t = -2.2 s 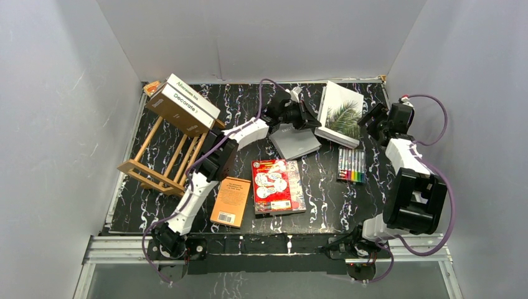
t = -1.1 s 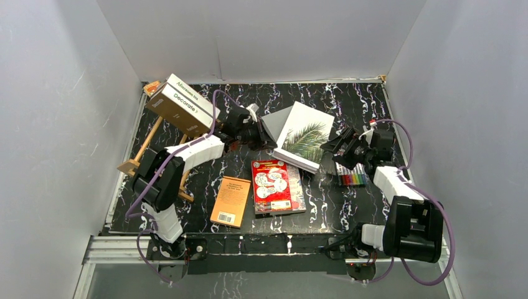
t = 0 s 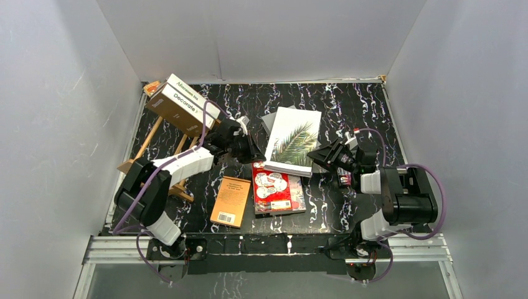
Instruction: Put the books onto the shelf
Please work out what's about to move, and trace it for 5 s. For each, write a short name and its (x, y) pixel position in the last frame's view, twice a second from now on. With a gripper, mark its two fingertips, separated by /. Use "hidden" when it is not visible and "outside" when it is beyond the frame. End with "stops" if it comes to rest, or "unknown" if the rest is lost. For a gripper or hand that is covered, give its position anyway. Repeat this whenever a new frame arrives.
white palm-leaf book: (293, 141) (295, 140) (298, 137) (302, 128) (299, 125) (295, 125) (292, 122) (287, 121) (288, 115) (288, 110) (281, 109)
robot's left gripper: (265, 159)/(265, 159) (266, 162)/(267, 162) (263, 163)/(268, 163) (255, 147)/(270, 145) (265, 144)/(274, 139) (268, 145)/(274, 138) (272, 142)/(274, 139) (265, 135)/(265, 132) (266, 126)/(266, 123) (256, 121)/(264, 114) (180, 88)/(203, 81)
robot's right gripper: (308, 153)/(311, 157) (303, 152)/(307, 156) (303, 157)/(306, 159) (308, 150)/(311, 152) (309, 150)/(310, 152) (308, 151)/(308, 152) (307, 147)/(307, 148) (306, 125)/(307, 125) (302, 119)/(302, 121) (301, 121)/(302, 123) (287, 117)/(291, 118)

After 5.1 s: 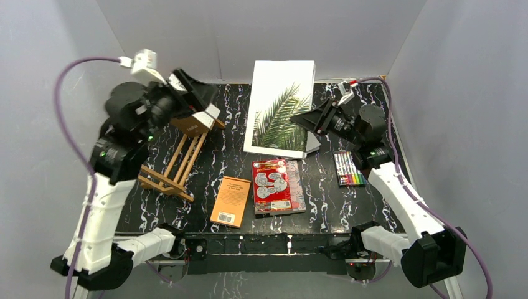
white palm-leaf book: (280, 109) (237, 107) (194, 105) (181, 108) (180, 113) (180, 116) stops
robot's left gripper: (194, 93)/(215, 86) (137, 86)/(165, 76) (92, 90)/(122, 78) (94, 91)/(124, 78) (107, 90)/(137, 79) (115, 90)/(145, 79) (131, 91)/(161, 82) (135, 93)/(165, 84) (136, 93)/(166, 84) (138, 93)/(168, 84) (144, 99)/(174, 91)
robot's right gripper: (291, 117)/(294, 118) (239, 112)/(246, 109) (197, 117)/(203, 109) (183, 115)/(187, 106) (184, 125)/(187, 115) (184, 124)/(189, 112) (188, 120)/(194, 109) (187, 123)/(194, 110) (191, 128)/(198, 113) (189, 122)/(197, 107) (189, 122)/(199, 106)

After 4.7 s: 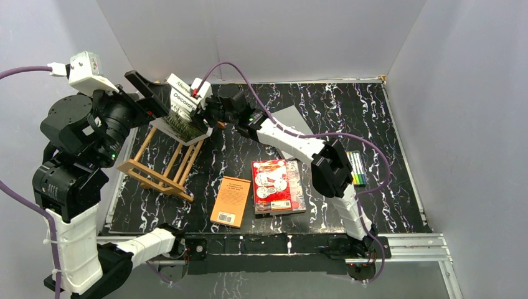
white palm-leaf book: (178, 118) (177, 118) (179, 119) (180, 120) (182, 121) (181, 123) (176, 133) (170, 146) (164, 157) (160, 165) (157, 164)
Decorate book: (184, 107) (184, 107) (184, 108) (184, 109) (184, 110) (183, 112) (178, 123) (171, 135) (166, 146) (162, 154) (162, 154)
Afternoon tea book: (191, 97) (191, 97) (191, 98) (191, 99) (191, 100) (189, 103) (184, 113) (177, 124) (171, 134) (167, 144) (167, 144)
robot's left gripper: (138, 94)/(168, 84) (145, 100)/(174, 92) (157, 124)/(186, 115) (168, 126)/(193, 116) (158, 127)/(179, 113) (162, 121)/(182, 108) (162, 124)/(182, 110) (160, 142)/(179, 126) (158, 154)/(175, 136) (152, 168)/(167, 146) (140, 164)/(156, 141)
robot's right gripper: (189, 123)/(197, 107) (189, 122)/(199, 106) (198, 108)/(211, 97) (205, 97)/(219, 95) (199, 105)/(209, 103) (197, 109)/(205, 106) (195, 116)/(201, 111) (191, 129)/(194, 125) (186, 140)/(189, 135) (182, 153)/(183, 149) (178, 144)/(185, 138)

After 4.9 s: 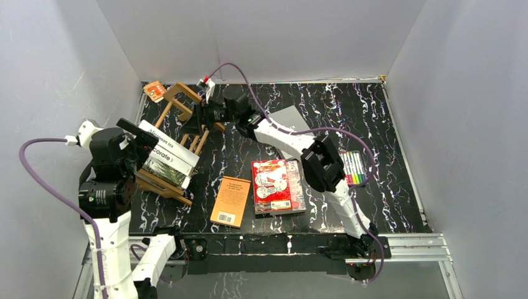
grey ianra book: (291, 133) (291, 133) (291, 133) (291, 133) (291, 133) (291, 133) (291, 133) (294, 132) (298, 131) (292, 136) (287, 148)
robot's left gripper: (132, 158)/(149, 134) (155, 131)/(181, 124) (197, 125)/(218, 127) (237, 130)/(256, 124) (262, 142)/(282, 135) (271, 145)/(283, 139) (277, 145)/(280, 144) (279, 140)/(279, 140) (283, 134)/(283, 133) (276, 140)/(276, 139) (264, 161)/(264, 161)
robot's right gripper: (179, 131)/(186, 124) (214, 133)/(229, 123) (284, 138)/(305, 137) (313, 139)/(332, 144) (311, 141)/(326, 146) (313, 150)/(323, 154) (314, 150)/(323, 153) (319, 148)/(329, 151) (317, 143)/(333, 152) (311, 144)/(326, 154) (302, 152)/(315, 162)

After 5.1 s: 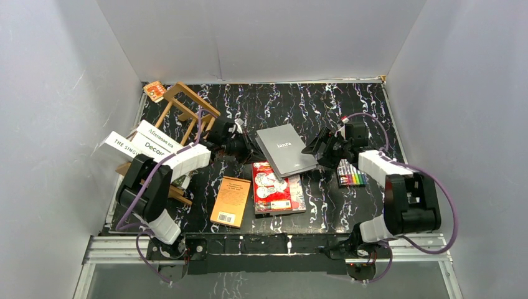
grey ianra book: (286, 150) (286, 150) (286, 150) (286, 149) (286, 145) (278, 122) (277, 119) (274, 116) (272, 111) (268, 104) (244, 89)
robot's left gripper: (265, 159)/(266, 159) (257, 159)/(268, 152) (257, 156)/(271, 146) (270, 150)/(275, 145) (269, 142)/(273, 138) (262, 116)/(264, 112) (258, 116)/(260, 112) (256, 110)/(257, 108) (244, 105)/(251, 101) (178, 90)/(200, 83) (131, 102)/(159, 97)
robot's right gripper: (303, 151)/(316, 161) (300, 152)/(312, 161) (299, 155)/(309, 163) (299, 155)/(307, 162) (298, 148)/(308, 155) (298, 130)/(300, 135) (293, 129)/(293, 131) (287, 125)/(287, 126) (286, 121)/(286, 122) (277, 105)/(280, 105) (239, 102)/(244, 99)

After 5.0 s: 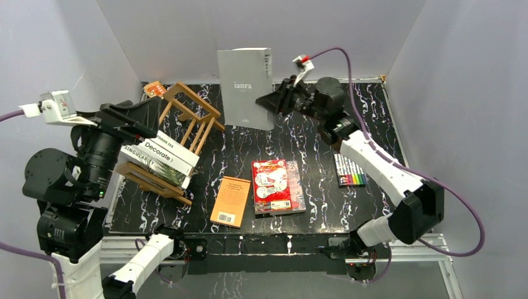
grey ianra book: (246, 88) (198, 106) (187, 118) (177, 131) (175, 134) (174, 135) stops
robot's left gripper: (132, 99)/(158, 94) (138, 104)/(166, 98) (141, 103)/(168, 97) (152, 94)/(178, 86) (157, 93)/(183, 84) (159, 93)/(184, 84) (159, 94)/(184, 85) (159, 94)/(184, 85) (160, 96)/(185, 87) (159, 98)/(185, 89) (173, 105)/(199, 100)
robot's right gripper: (256, 100)/(260, 98) (208, 117)/(212, 112) (193, 120)/(197, 115) (181, 134)/(184, 129) (179, 142)/(183, 135) (177, 145)/(185, 133) (180, 144)/(188, 132) (188, 126)/(194, 121) (188, 138)/(198, 129) (196, 134)/(208, 125) (245, 132)/(260, 126)

